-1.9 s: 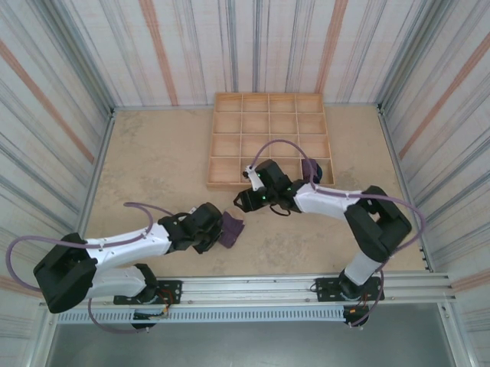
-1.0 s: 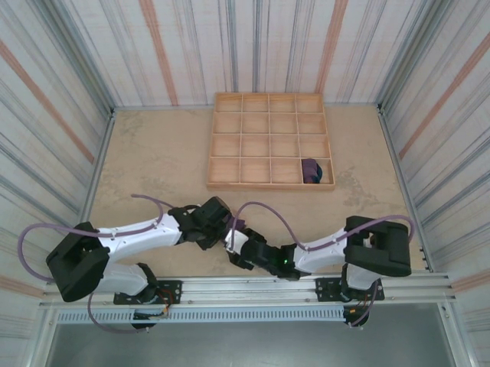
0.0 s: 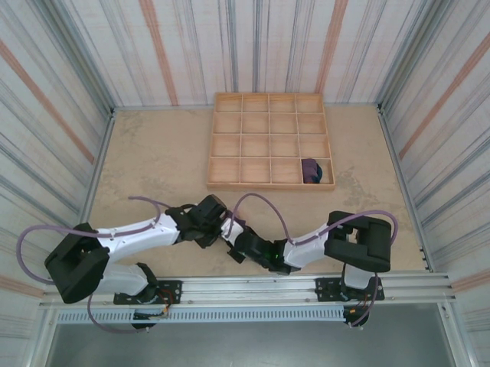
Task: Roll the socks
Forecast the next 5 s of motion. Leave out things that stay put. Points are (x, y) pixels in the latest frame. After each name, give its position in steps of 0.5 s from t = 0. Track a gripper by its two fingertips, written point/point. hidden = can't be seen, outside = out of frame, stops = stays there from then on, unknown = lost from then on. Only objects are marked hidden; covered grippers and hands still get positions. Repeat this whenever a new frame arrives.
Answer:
purple sock: (233, 225) (231, 226) (232, 225) (235, 224) (237, 222) (238, 221) (238, 220) (238, 219) stops
robot's left gripper: (218, 233)/(221, 230) (212, 237)/(224, 223) (212, 228)/(225, 216) (216, 228)/(227, 219) (225, 224)/(231, 219) (231, 220)/(234, 218) (232, 221)/(235, 218) (231, 221)/(234, 219) (231, 221)/(234, 219) (222, 222)/(237, 210) (223, 221)/(236, 212)
robot's right gripper: (225, 236)/(228, 232) (224, 233)/(226, 231) (231, 230)/(233, 229) (234, 226)/(236, 226) (237, 224)/(239, 225) (244, 225)/(255, 224) (240, 237)/(254, 224) (233, 227)/(245, 216) (235, 226)/(240, 222) (236, 220)/(239, 219) (240, 217)/(243, 217)

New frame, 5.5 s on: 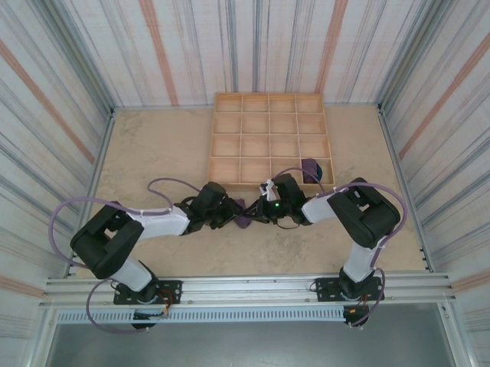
purple sock: (242, 213) (242, 211) (243, 208) (245, 208) (245, 207) (246, 208) (249, 212) (260, 196) (269, 183) (276, 175) (280, 171)
robot's left gripper: (232, 216)/(242, 209) (240, 211)/(242, 210) (239, 207)/(242, 206) (242, 207)/(245, 206) (244, 207)/(246, 205) (239, 205)/(249, 200) (228, 211)/(246, 203) (219, 209)/(239, 201) (206, 205)/(227, 197) (201, 207)/(222, 198) (200, 207)/(220, 198)
robot's right gripper: (244, 216)/(246, 217) (246, 214)/(252, 218) (249, 217)/(263, 221) (245, 209)/(259, 211) (244, 208)/(253, 208) (246, 207)/(247, 207) (251, 212)/(252, 212) (264, 201)/(265, 201) (280, 173)/(282, 173) (288, 168)/(289, 168) (282, 173)/(283, 173)

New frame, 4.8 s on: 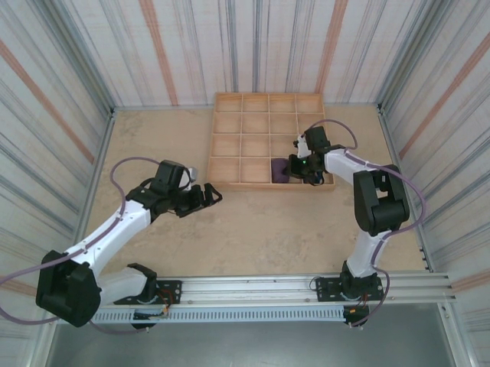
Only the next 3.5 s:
robot's left gripper: (200, 207)/(221, 198) (199, 207)/(220, 198) (196, 206)/(218, 198) (179, 180)/(206, 179) (145, 178)/(170, 176) (152, 174)/(177, 174) stops
robot's right gripper: (284, 172)/(285, 173) (281, 173)/(283, 174) (277, 171)/(287, 174) (281, 155)/(303, 159) (325, 166)/(352, 171) (330, 172)/(356, 176) (331, 170)/(356, 175) (329, 164)/(354, 168)

